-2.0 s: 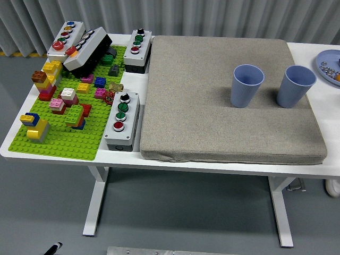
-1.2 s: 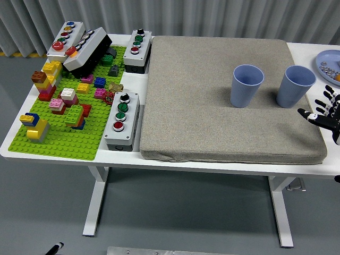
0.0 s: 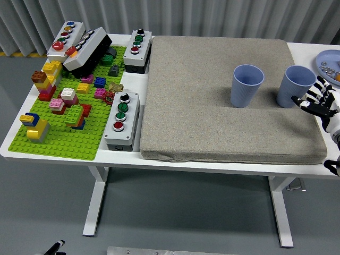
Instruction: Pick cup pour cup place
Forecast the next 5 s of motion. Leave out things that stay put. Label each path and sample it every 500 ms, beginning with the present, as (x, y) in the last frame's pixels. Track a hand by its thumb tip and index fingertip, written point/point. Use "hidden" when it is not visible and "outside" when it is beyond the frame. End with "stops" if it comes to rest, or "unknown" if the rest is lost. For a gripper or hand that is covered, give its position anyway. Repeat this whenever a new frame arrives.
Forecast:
blue plastic cup: (295, 87) (295, 87) (295, 87) (295, 87) (295, 86) (295, 86) (294, 86) (295, 86) (295, 86) (295, 85) (291, 76)
right robot hand: (293, 98)/(318, 78) (292, 97)/(316, 78) (292, 94)/(316, 74) (288, 93)/(314, 76) (287, 92)/(312, 75) (288, 89)/(312, 72) (289, 88)/(312, 71) (287, 88)/(312, 71) (287, 87)/(310, 69) (287, 86)/(311, 69) (283, 79)/(306, 60)
left robot hand: (63, 242)/(65, 253) (64, 239)/(66, 251) (65, 237)/(67, 249) (66, 237)/(67, 249) (66, 236)/(68, 248) (67, 234)/(69, 246) (68, 232)/(70, 245) (68, 233)/(70, 245) stops

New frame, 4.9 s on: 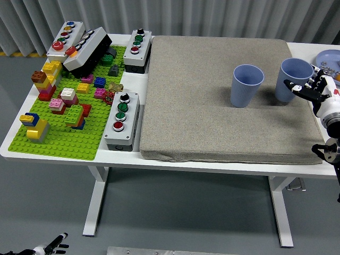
blue plastic cup: (293, 80) (284, 59) (291, 61) (284, 62) (283, 60) (280, 59) (275, 58) stops
right robot hand: (285, 81)/(310, 64) (274, 72)/(293, 42) (282, 78)/(292, 44) (275, 78)/(285, 44) (274, 76)/(284, 42) (270, 76)/(280, 41) (266, 75)/(275, 40) (265, 77)/(271, 41) stops

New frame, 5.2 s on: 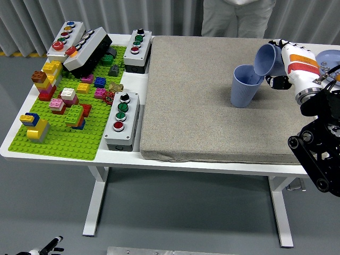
blue plastic cup: (274, 60) (272, 61) (272, 60) (273, 58) (273, 59) (272, 58) (271, 57) (271, 56) (273, 57) (273, 57) (283, 53)
right robot hand: (266, 78)/(269, 42) (265, 79)/(267, 44) (265, 78)/(267, 42) (266, 76)/(267, 40) (267, 77)/(266, 41) (266, 76)/(264, 40) (266, 75)/(263, 39) (267, 74)/(263, 39) (268, 74)/(263, 40) (267, 75)/(264, 39) (274, 70)/(281, 35)

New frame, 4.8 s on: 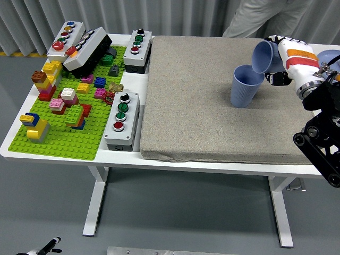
blue plastic cup: (273, 57) (298, 47) (318, 59) (303, 76) (291, 89) (287, 90) (285, 91) stops
right robot hand: (266, 75)/(265, 39) (287, 62)/(304, 29) (309, 62)/(337, 43) (294, 78)/(321, 60) (282, 91)/(308, 74) (279, 94)/(304, 76) (277, 93)/(301, 75) (277, 90)/(300, 74) (279, 92)/(302, 76) (277, 96)/(303, 82) (279, 101)/(304, 86)
left robot hand: (59, 239)/(61, 251) (59, 241)/(61, 253) (61, 242)/(63, 254) (62, 240)/(63, 253) (62, 240)/(64, 252) (62, 240)/(64, 252) (62, 241)/(64, 253) (62, 241)/(64, 253) (60, 241)/(62, 253) (57, 241)/(59, 254) (54, 243)/(56, 254)

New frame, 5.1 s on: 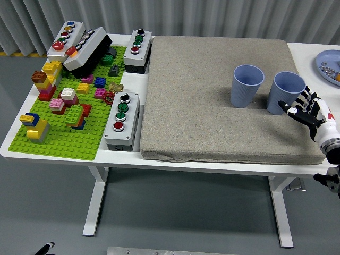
right robot hand: (279, 103)/(305, 86) (286, 116)/(309, 96) (297, 100)/(322, 79) (309, 75)/(336, 51) outside outside outside outside outside outside outside

